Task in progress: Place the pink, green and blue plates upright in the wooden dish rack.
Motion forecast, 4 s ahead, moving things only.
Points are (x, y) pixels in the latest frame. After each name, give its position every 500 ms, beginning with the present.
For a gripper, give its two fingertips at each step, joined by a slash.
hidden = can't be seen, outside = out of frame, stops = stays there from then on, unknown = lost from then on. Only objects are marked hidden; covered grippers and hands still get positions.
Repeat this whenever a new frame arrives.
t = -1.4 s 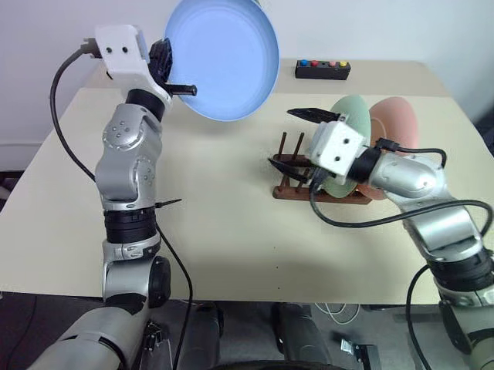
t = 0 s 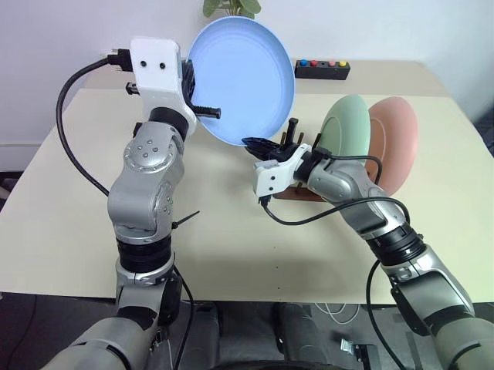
blue plate: (240, 81) (269, 42) (290, 64) (301, 94) (302, 113) (303, 131) (301, 144) stops
left gripper: (191, 60)/(188, 62) (130, 35)/(79, 42) (179, 125)/(140, 117) (230, 199)/(204, 177) (233, 202)/(208, 180) (236, 206)/(212, 182) (238, 207)/(213, 183) (239, 207)/(214, 184) (231, 202)/(206, 181)
right gripper: (242, 140)/(245, 146) (256, 97)/(254, 103) (287, 96)/(284, 100) (309, 105)/(306, 108) (312, 109)/(309, 112) (315, 113)/(312, 116) (316, 114)/(312, 116) (365, 70)/(347, 89) (452, 134)/(426, 152)

